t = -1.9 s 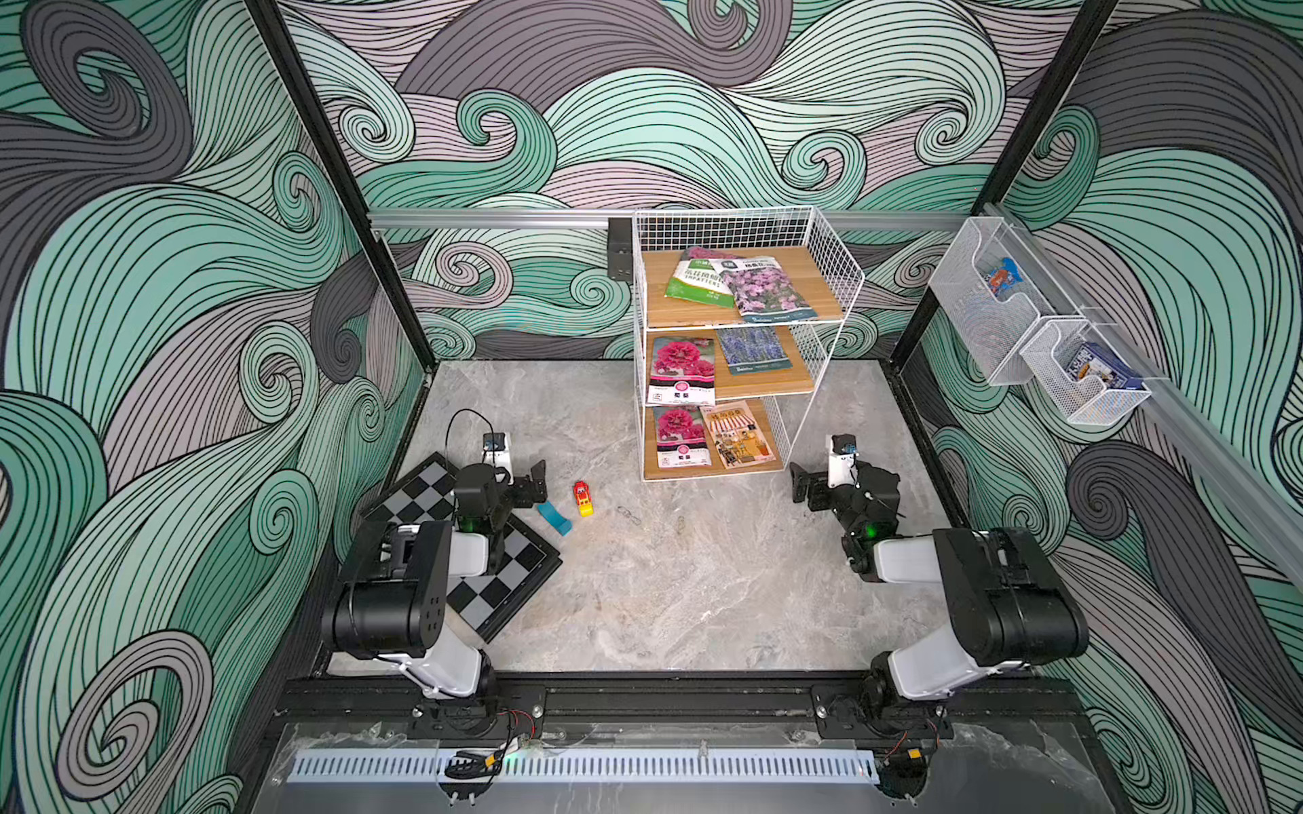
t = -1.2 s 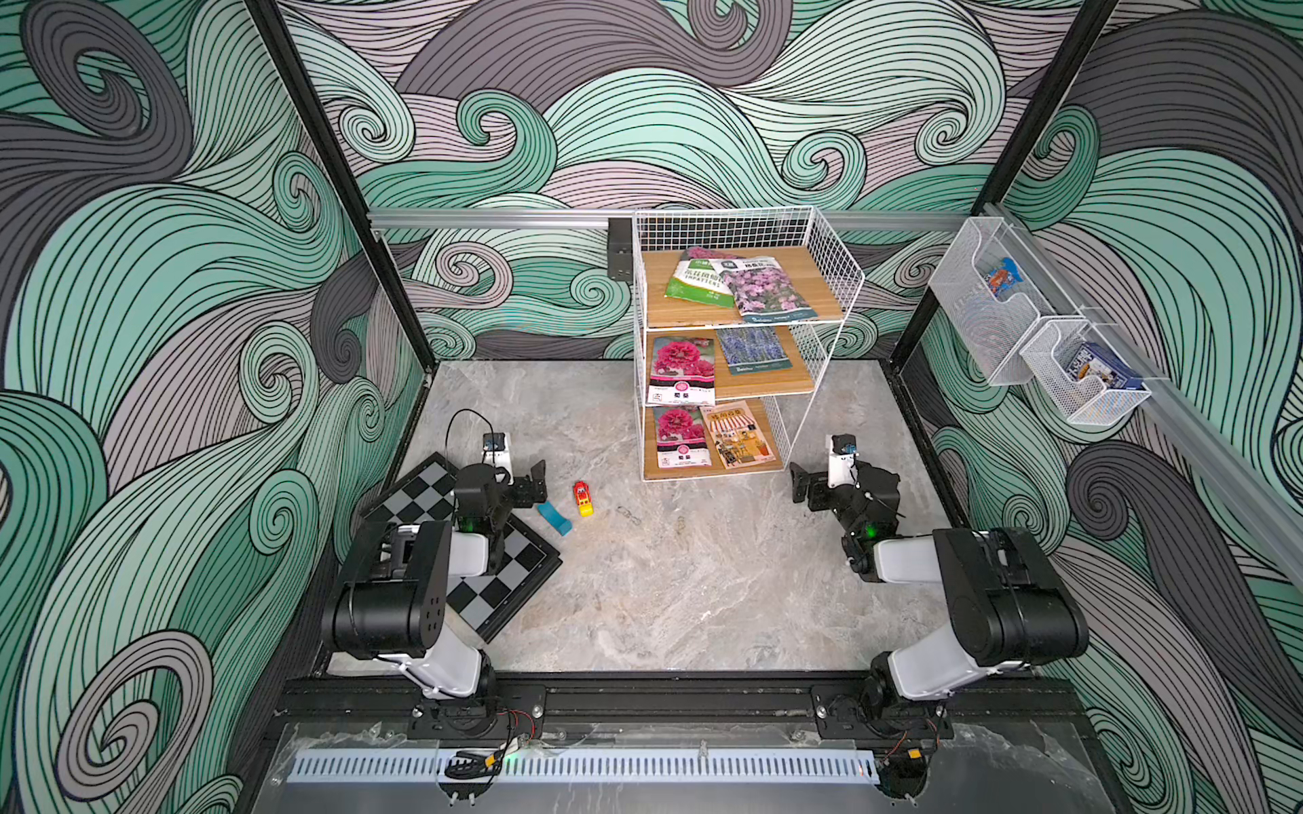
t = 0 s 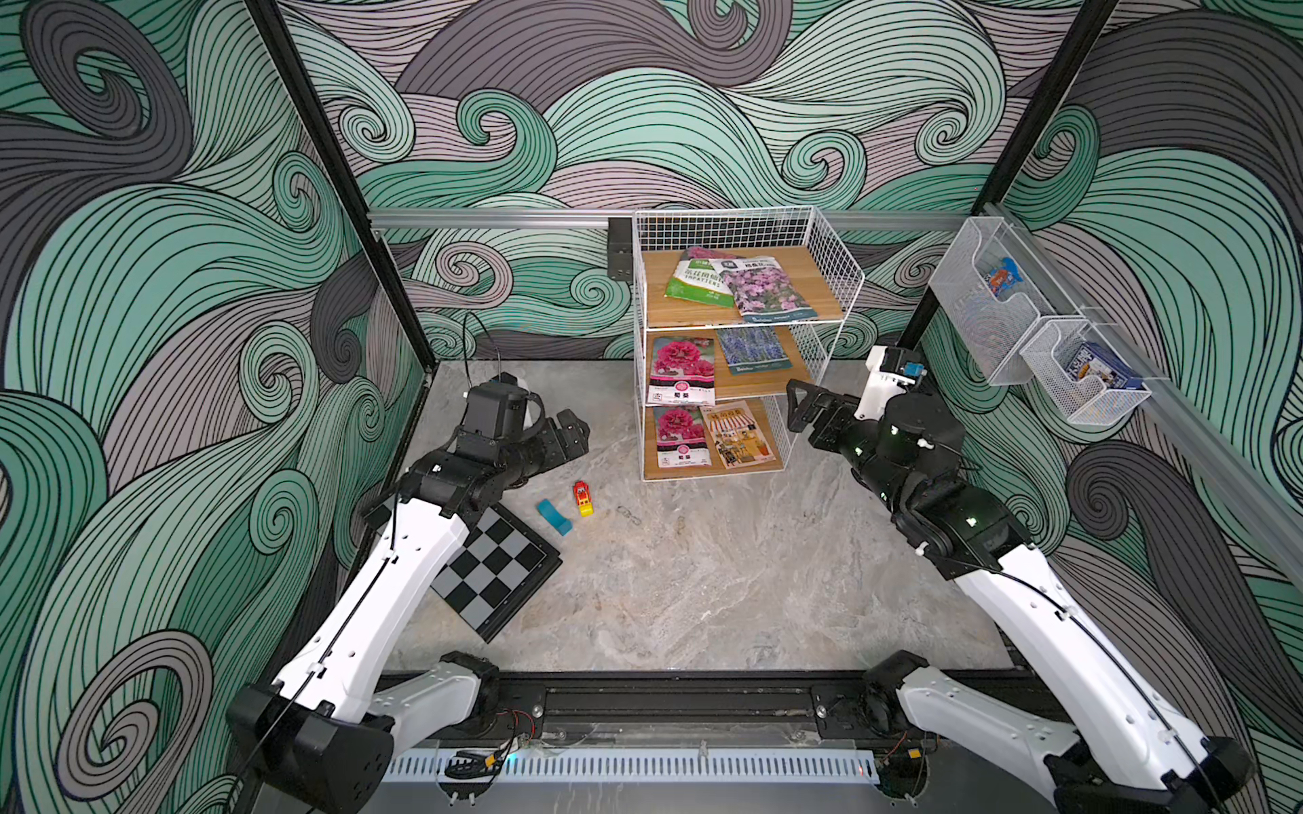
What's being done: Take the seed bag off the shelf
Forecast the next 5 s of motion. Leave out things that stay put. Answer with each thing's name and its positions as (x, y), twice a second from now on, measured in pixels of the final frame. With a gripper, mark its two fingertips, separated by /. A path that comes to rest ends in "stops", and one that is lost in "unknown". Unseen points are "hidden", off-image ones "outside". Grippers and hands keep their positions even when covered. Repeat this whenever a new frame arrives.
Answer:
robot's left gripper: (539, 451)/(586, 429) (526, 445)/(577, 427) (522, 457)/(575, 445) (523, 458)/(577, 449) (523, 458)/(576, 449) (522, 466)/(576, 458) (520, 471)/(573, 463) (518, 473)/(572, 466) (517, 475)/(571, 469) (515, 477)/(569, 473) (512, 482)/(567, 479)
robot's right gripper: (794, 382)/(844, 398) (779, 348)/(825, 368) (777, 351)/(822, 373) (796, 320)/(832, 353) (788, 309)/(811, 349) (786, 298)/(800, 329) (777, 305)/(789, 329) (766, 306)/(779, 334) stops

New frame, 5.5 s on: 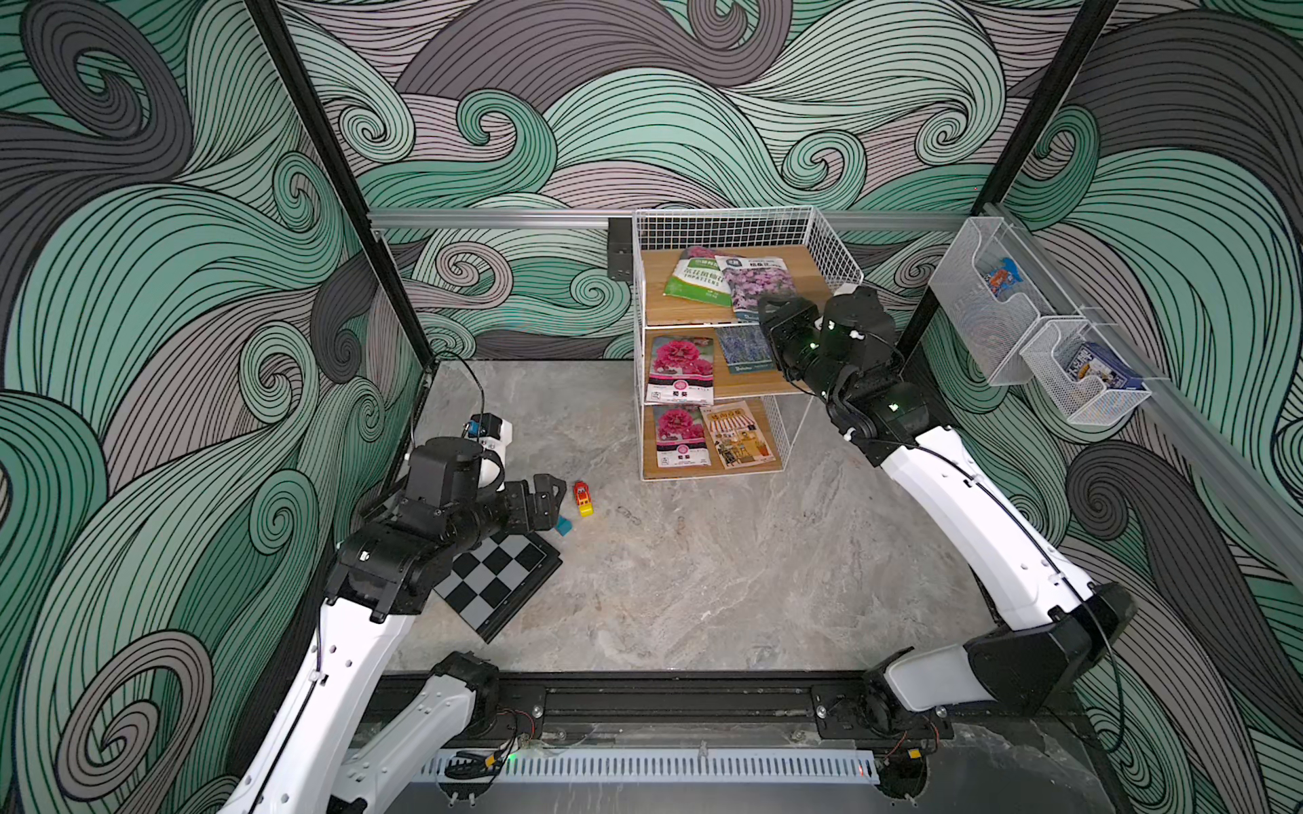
purple flower seed bag: (759, 289) (762, 286) (764, 284) (782, 317) (811, 444) (829, 497) (830, 456) (825, 438) (810, 480) stops
robot's left gripper: (511, 489)/(566, 487) (510, 491)/(565, 490) (511, 490)/(566, 489) (509, 489)/(565, 488) (506, 494)/(561, 490) (503, 503)/(558, 498) (506, 503)/(561, 495) (509, 501)/(564, 492) (509, 501)/(563, 493) (517, 499)/(569, 492) (569, 442)/(623, 432)
robot's right gripper: (767, 300)/(773, 319) (762, 310)/(764, 314) (768, 302)/(768, 302) (787, 336)/(787, 336) (820, 470)/(820, 470) (829, 502)/(829, 502) (842, 483)/(842, 483) (829, 442)/(831, 451) (820, 459)/(833, 499) (802, 471)/(810, 511) (804, 461)/(813, 499)

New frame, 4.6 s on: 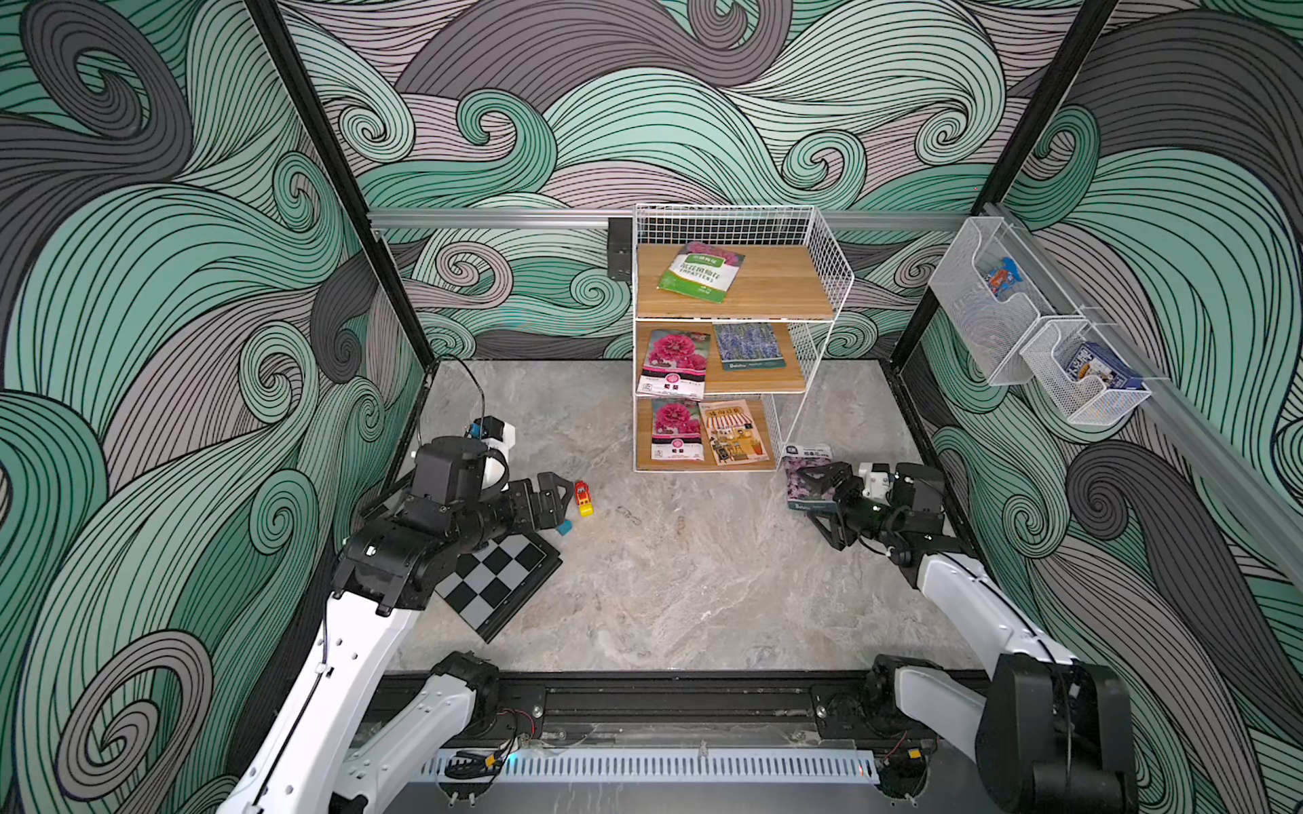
robot's left gripper: (522, 496)/(574, 488) (596, 414)/(651, 401) (689, 343)/(741, 306) (693, 335)/(733, 288) (723, 295)/(731, 285) (718, 255)/(724, 245) (724, 264)/(731, 254) (702, 285)/(715, 264) (703, 277)/(717, 255) (699, 267)/(711, 236) (703, 267)/(711, 233)

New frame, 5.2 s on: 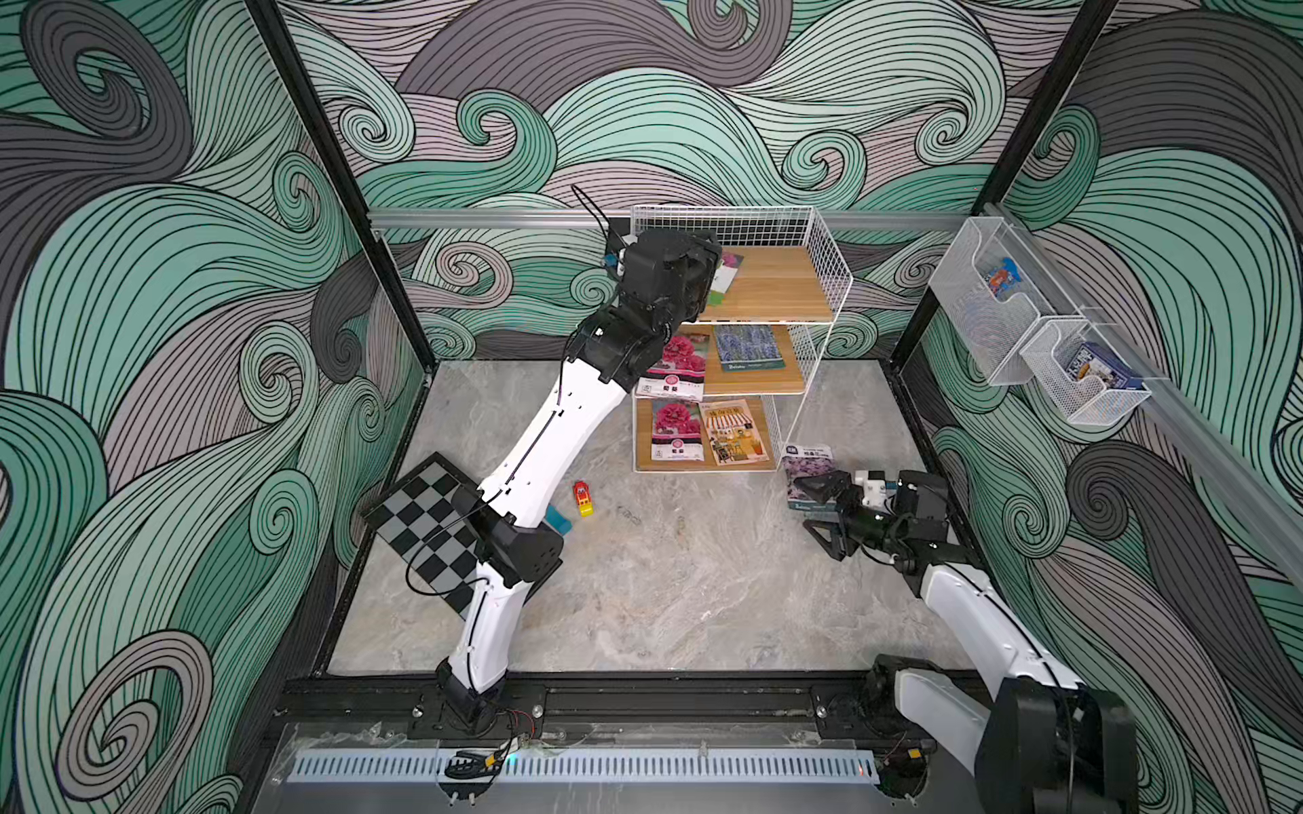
green and white seed bag: (704, 277) (706, 275) (706, 275) (704, 273) (702, 273) (698, 273) (685, 276) (668, 285) (643, 283) stops
white wire shelf with wooden boards: (733, 336) (733, 336) (733, 336) (733, 336) (733, 336) (728, 337) (713, 341) (694, 348) (668, 348) stops
pink flower seed bag: (674, 362) (674, 362) (674, 362) (674, 362) (674, 362) (670, 362) (658, 365) (643, 372) (617, 372) stops
blue lavender seed bag: (749, 346) (749, 346) (749, 346) (749, 346) (749, 346) (747, 347) (737, 353) (723, 366) (698, 360) stops
pink flower seed bag: (676, 429) (676, 429) (676, 429) (676, 429) (676, 429) (674, 429) (665, 433) (651, 442) (631, 442) stops
orange seed bag: (733, 431) (733, 431) (733, 431) (733, 431) (733, 431) (731, 432) (724, 438) (711, 450) (690, 446) stops
robot's left gripper: (704, 270)/(713, 236) (703, 284)/(719, 252) (685, 278)/(711, 248) (589, 371)/(644, 360) (609, 365)/(662, 365) (614, 344)/(650, 343) (574, 338)/(604, 336) (560, 348)/(590, 345) (534, 350)/(567, 345) (519, 354)/(561, 335) (591, 300)/(620, 267)
robot's right gripper: (797, 481)/(806, 520) (798, 480)/(807, 519) (801, 475)/(810, 514) (804, 480)/(813, 519) (798, 493)/(809, 532) (806, 435)/(819, 472) (804, 397)/(817, 435) (788, 364)/(799, 403) (755, 345)/(767, 384) (785, 370)/(795, 411) (790, 423)/(800, 464)

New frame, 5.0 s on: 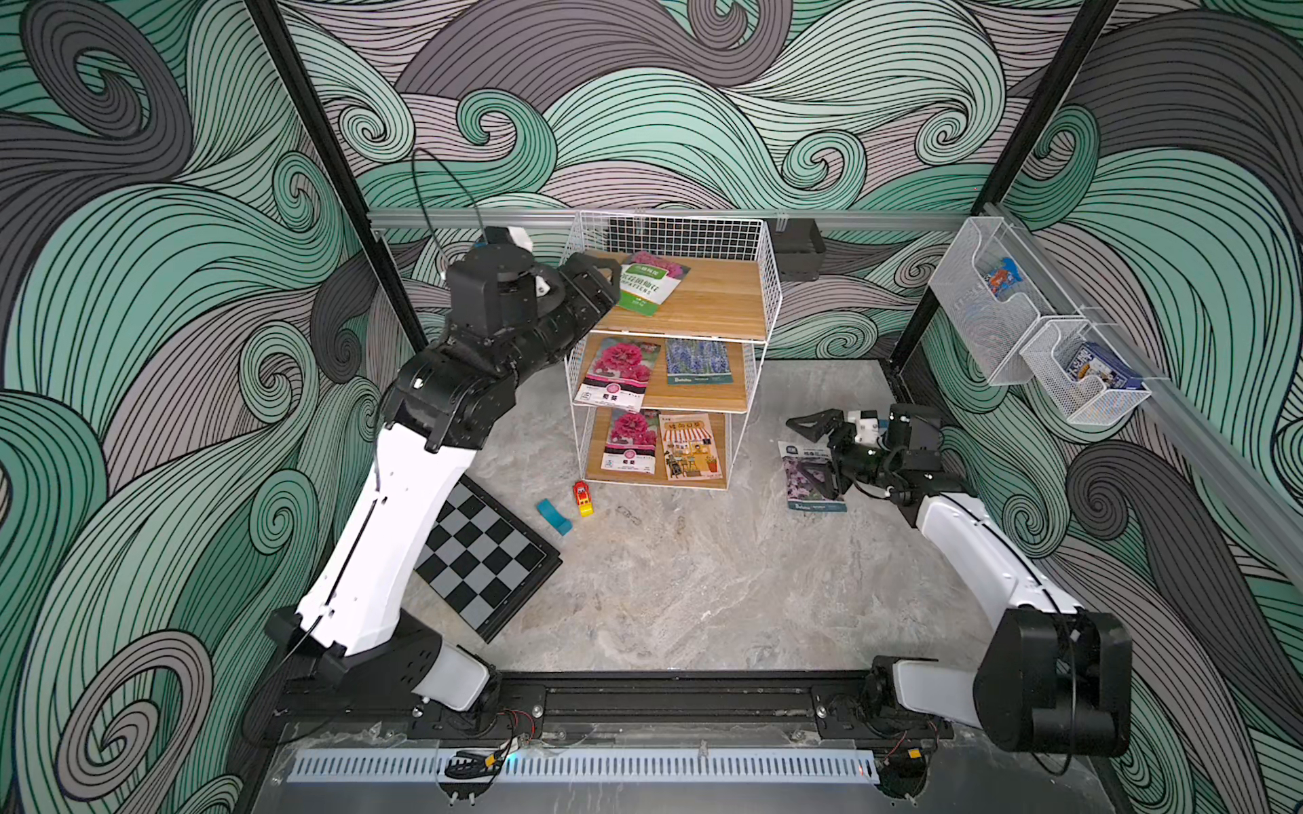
robot's left gripper: (591, 300)/(620, 267) (642, 294)/(679, 270) (629, 287)/(676, 277) (623, 303)/(676, 304) (635, 302)/(671, 306) (660, 301)/(662, 301) (657, 307)/(659, 306) (633, 318)/(649, 310) (639, 273)/(648, 261) (640, 272)/(654, 256) (621, 292)/(643, 266)
robot's right gripper: (790, 423)/(800, 464) (788, 441)/(797, 481) (785, 453)/(795, 493) (783, 458)/(794, 497) stops

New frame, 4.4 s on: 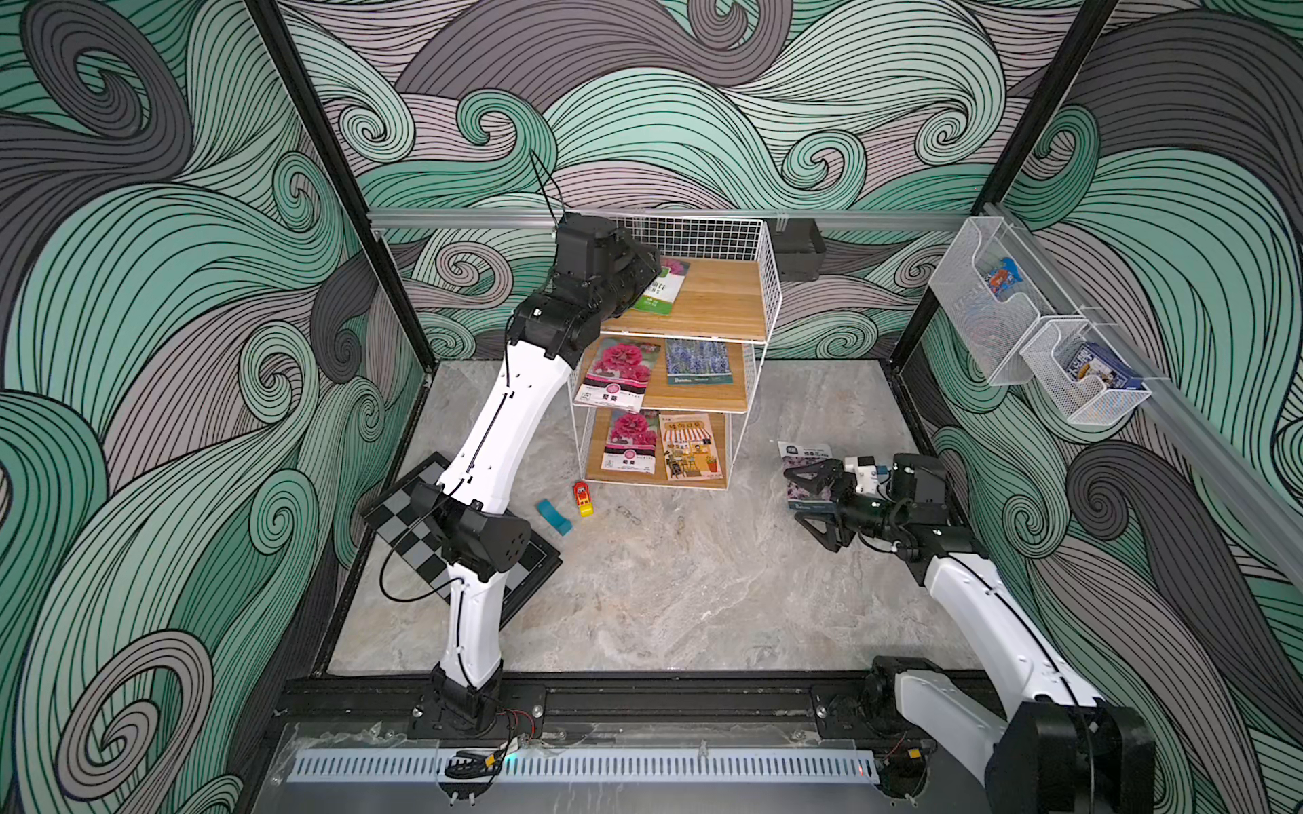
robot's left gripper: (644, 268)/(657, 251) (625, 289)/(647, 264) (623, 297)/(645, 271) (619, 317)/(642, 289) (618, 313)/(641, 284) (624, 304)/(646, 275) (638, 290)/(655, 266) (629, 285)/(636, 279) (676, 261)/(693, 252) (717, 265)/(734, 259) (706, 257)/(727, 253)

